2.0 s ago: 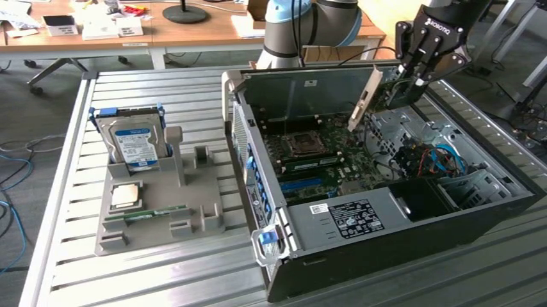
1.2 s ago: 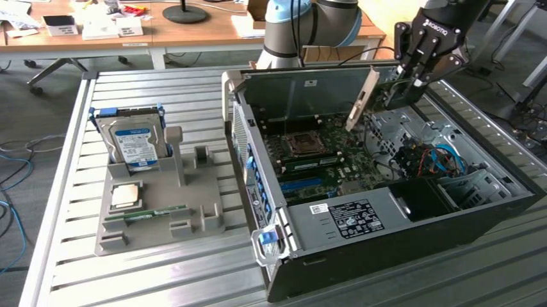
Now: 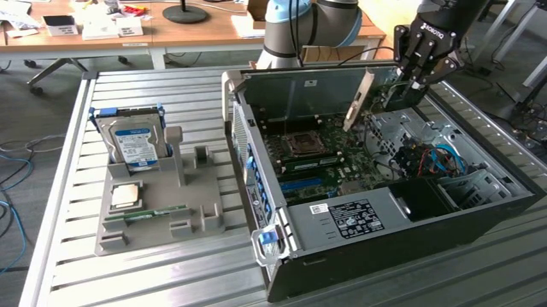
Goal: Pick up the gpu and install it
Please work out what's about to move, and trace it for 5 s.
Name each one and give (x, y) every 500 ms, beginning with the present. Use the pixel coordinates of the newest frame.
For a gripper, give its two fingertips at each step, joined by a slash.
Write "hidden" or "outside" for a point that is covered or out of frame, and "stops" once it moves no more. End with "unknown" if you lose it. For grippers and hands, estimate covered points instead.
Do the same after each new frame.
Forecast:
green graphics card with black fan: (387, 96) (385, 98) (382, 100) (380, 101) (379, 102) (378, 103) (377, 103) stops
gripper: (399, 91)/(406, 96) (398, 91)/(404, 97) (395, 93)/(401, 98) (394, 95)/(400, 101) (393, 96)/(399, 102) (392, 96)/(398, 102) (390, 96)/(396, 102) stops

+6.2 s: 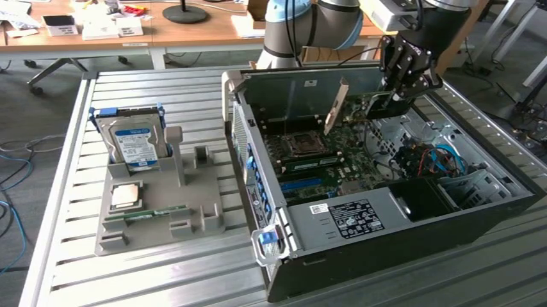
green graphics card with black fan: (369, 107) (369, 107) (369, 108) (368, 108) (368, 108) (368, 108) (368, 109) (367, 110) (366, 111) (364, 112) (360, 113)
gripper: (384, 100)/(388, 106) (384, 100)/(388, 107) (383, 101)/(388, 107) (382, 101)/(387, 108) (382, 102)/(387, 108) (382, 102)/(387, 109) (382, 102)/(387, 109) (381, 104)/(386, 110) (381, 104)/(386, 111) (377, 104)/(382, 111) (374, 107)/(378, 113)

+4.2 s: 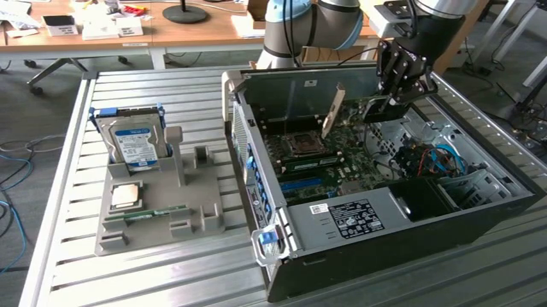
green graphics card with black fan: (366, 111) (362, 112) (359, 114) (358, 116) (356, 118) (353, 120) stops
gripper: (380, 104)/(384, 111) (375, 105)/(380, 111) (373, 108)/(377, 115) (371, 112)/(375, 118) (370, 112)/(375, 119) (368, 113)/(372, 120) stops

